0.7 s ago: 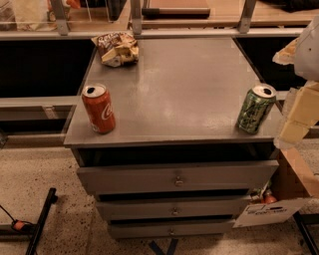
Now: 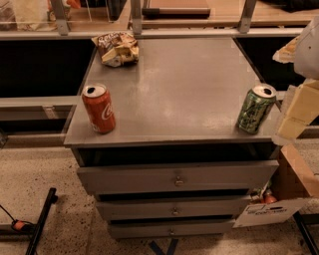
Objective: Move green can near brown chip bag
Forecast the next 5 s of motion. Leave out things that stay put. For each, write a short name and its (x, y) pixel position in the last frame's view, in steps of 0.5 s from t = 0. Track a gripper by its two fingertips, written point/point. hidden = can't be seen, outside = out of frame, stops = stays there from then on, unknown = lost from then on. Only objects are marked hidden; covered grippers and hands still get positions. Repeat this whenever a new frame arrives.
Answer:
green can: (256, 109) (256, 109) (256, 109) (256, 109) (255, 109) (246, 105) (236, 91) (224, 74) (206, 60) (192, 56) (178, 50)
robot gripper: (278, 140)/(275, 57) (275, 136)/(277, 63) (273, 132)/(280, 69) (267, 128)/(279, 77) (252, 116)/(260, 88) (244, 110)/(252, 85) (233, 95)/(241, 72) (219, 78)/(227, 57) (200, 64)/(208, 46) (185, 58)/(194, 42) (170, 51)/(179, 36)

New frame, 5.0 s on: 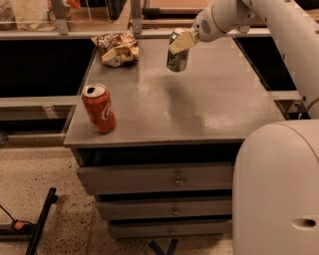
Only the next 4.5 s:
green can: (178, 50) (178, 50) (172, 49) (164, 46) (157, 41) (156, 44) (156, 47) stops
robot gripper: (170, 51)/(179, 36) (170, 51)/(179, 36) (165, 50)/(173, 35) (157, 47)/(165, 33) (149, 43)/(158, 29) (145, 47)/(157, 29) (142, 52)/(157, 30) (142, 56)/(160, 31) (153, 53)/(169, 32) (161, 49)/(175, 33)

